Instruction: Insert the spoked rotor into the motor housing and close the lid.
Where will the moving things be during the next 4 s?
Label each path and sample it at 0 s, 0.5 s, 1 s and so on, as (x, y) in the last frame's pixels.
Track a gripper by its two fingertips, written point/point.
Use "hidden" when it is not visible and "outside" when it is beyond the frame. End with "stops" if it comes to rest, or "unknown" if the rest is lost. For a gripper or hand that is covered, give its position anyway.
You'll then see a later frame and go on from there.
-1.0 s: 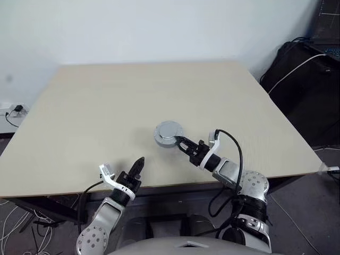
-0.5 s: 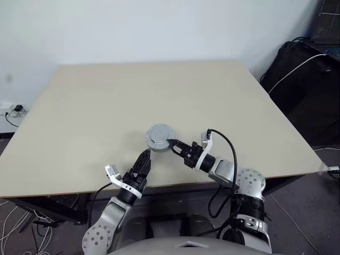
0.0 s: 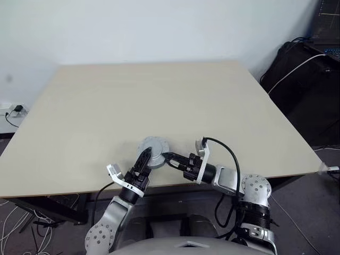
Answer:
gray round motor housing: (154, 152) (152, 155) (146, 149) (135, 125) (142, 123) (140, 129) (141, 132) stops
left gripper: (151, 147)/(150, 157) (151, 149)/(150, 159) (146, 144)/(144, 153) (135, 120)/(135, 128) (142, 117)/(141, 124) (143, 128)/(134, 133) (144, 158)/(121, 157) (138, 152)/(115, 153) (136, 149)/(113, 150)
right gripper: (162, 154)/(165, 160) (162, 157)/(165, 163) (169, 162)/(175, 163) (181, 163)/(197, 148) (181, 164)/(196, 149) (180, 164)/(197, 152) (182, 158)/(201, 152) (195, 151)/(216, 147) (200, 147)/(223, 145)

